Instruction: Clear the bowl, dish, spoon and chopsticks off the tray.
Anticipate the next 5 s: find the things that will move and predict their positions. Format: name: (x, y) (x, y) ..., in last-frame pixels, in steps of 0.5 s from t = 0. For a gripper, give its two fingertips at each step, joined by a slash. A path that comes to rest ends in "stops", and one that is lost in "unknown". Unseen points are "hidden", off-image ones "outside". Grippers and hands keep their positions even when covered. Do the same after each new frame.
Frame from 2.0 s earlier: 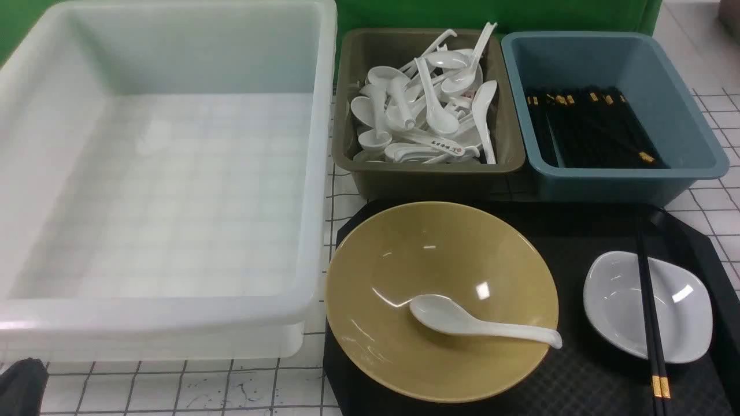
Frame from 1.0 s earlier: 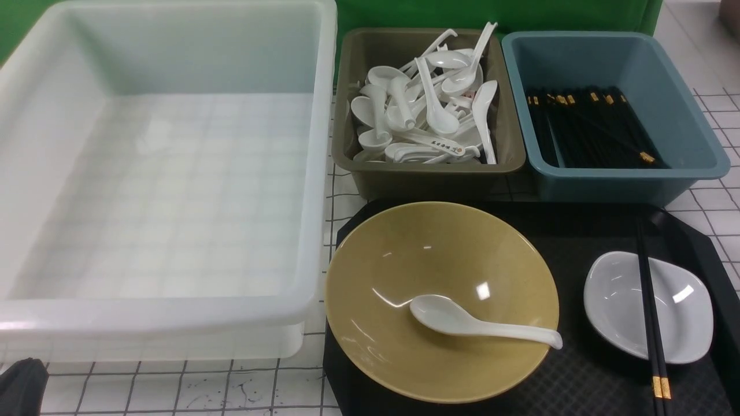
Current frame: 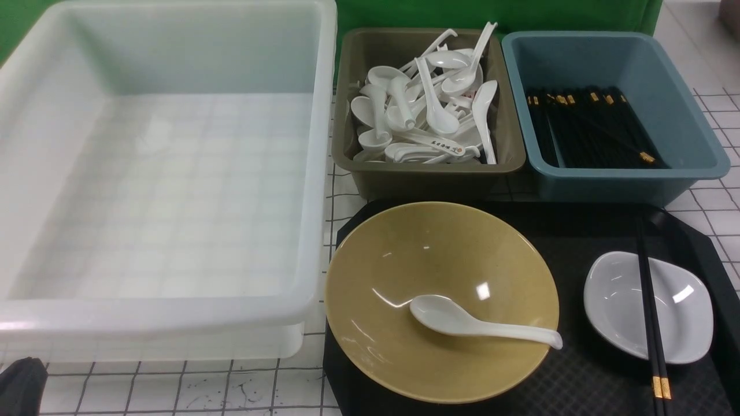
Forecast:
black chopsticks with gold bands: (651, 320) (651, 320) (651, 320) (651, 320) (651, 320) (653, 319) (662, 315) (672, 311) (682, 229) (631, 84) (601, 92)
robot's left gripper: (32, 373)/(32, 373) (59, 348)/(59, 348) (62, 334)/(62, 334) (16, 234)/(16, 234) (214, 213)/(214, 213) (357, 292)/(357, 292) (356, 290)/(356, 290) (355, 291)/(355, 291) (385, 255)/(385, 255) (471, 32)/(471, 32) (482, 13)/(482, 13)
robot's right gripper: outside outside outside outside (714, 305)/(723, 301) (639, 318)/(694, 311) (626, 324)/(668, 323) (642, 329)/(657, 328) (676, 248)/(693, 245) (615, 85)/(629, 84) (587, 97)/(601, 97)

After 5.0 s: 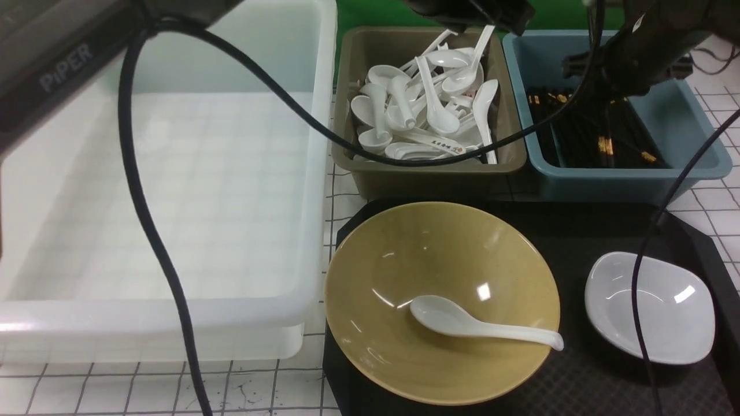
black chopsticks with gold bands: (601, 92) (601, 139) stops
white soup spoon: (478, 322) (478, 322) (478, 322) (477, 324) (476, 329) (469, 267) (462, 189) (454, 110) stops
large tan bowl: (442, 302) (442, 302) (442, 302) (442, 302) (442, 302) (442, 302) (442, 302) (442, 302) (442, 302) (442, 302) (466, 307)
robot's left gripper: (482, 13)/(482, 13) (424, 32)/(424, 32) (286, 252)/(286, 252) (260, 309)/(260, 309) (264, 298)/(264, 298) (297, 205)/(297, 205) (271, 132)/(271, 132) (297, 157)/(297, 157) (393, 176)/(409, 188) (385, 199)/(413, 224) (397, 241)/(406, 248)
robot's right gripper: (587, 97)/(601, 97) (581, 102)/(612, 92) (516, 237)/(537, 207) (476, 327)/(492, 289) (475, 367)/(487, 327) (453, 248)/(459, 233) (439, 59)/(453, 51) (454, 84)/(487, 67) (553, 157)/(562, 150) (609, 198)/(617, 191) (598, 180)/(605, 173)

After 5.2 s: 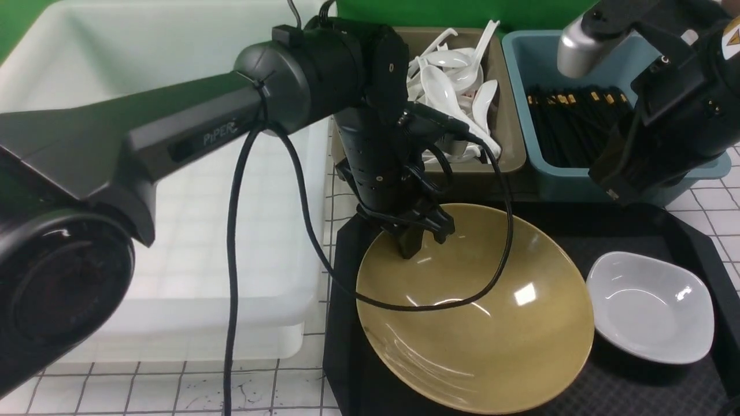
large tan bowl: (475, 309) (433, 226) (310, 150) (106, 179) (83, 216) (69, 237) stops
small white dish: (650, 307) (649, 307) (649, 307) (649, 307) (649, 307) (649, 307) (649, 307) (649, 307) (651, 310) (586, 188) (372, 101)
robot's left gripper: (403, 244)/(408, 248) (371, 142)/(373, 142) (177, 70)/(178, 70) outside outside/(2, 230) outside (358, 175)/(408, 189) (566, 255)/(615, 282) (608, 273)/(637, 288) (567, 170)/(569, 171) (348, 23)/(350, 24)
robot's right gripper: (597, 181)/(605, 173) (517, 115)/(519, 110) (433, 95)/(435, 90) (414, 97)/(417, 91) (407, 102)/(410, 96) (408, 118)/(410, 112) (595, 160)/(599, 157) outside outside outside (475, 76)/(478, 72)

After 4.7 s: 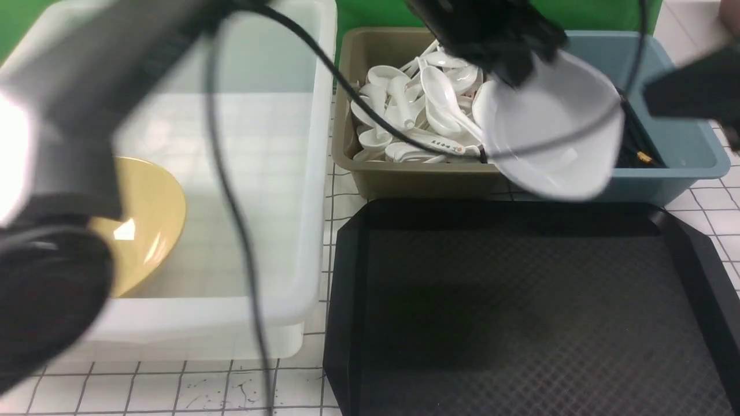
small white dish: (552, 125) (252, 84) (246, 115) (250, 140) (253, 148) (257, 155) stops
robot's left gripper: (504, 62)/(506, 63) (214, 44)/(216, 44) (179, 68)/(180, 67) (227, 138)/(229, 138) (209, 84)/(238, 84) (112, 37)/(115, 37) (42, 237)/(43, 237) outside outside stops
robot's right gripper: (631, 93)/(635, 89) (401, 107)/(404, 102) (391, 126)/(394, 121) (397, 134)/(400, 129) (427, 149)/(429, 144) (514, 134)/(518, 128) (643, 177)/(647, 170) outside outside outside outside

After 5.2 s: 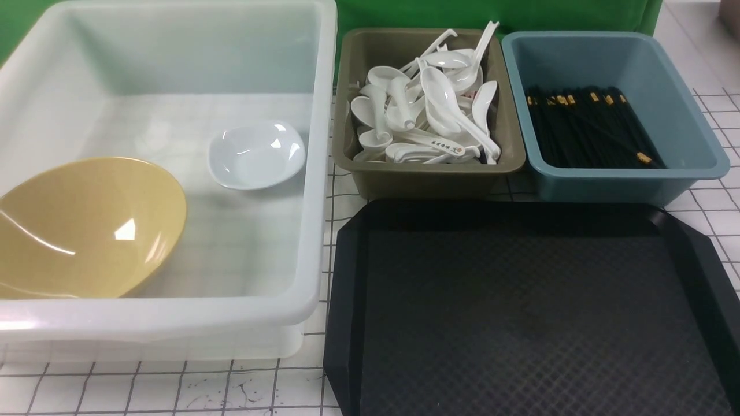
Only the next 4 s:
robot's left gripper: outside outside outside outside (9, 334)/(9, 334) (33, 375)/(34, 375) stops

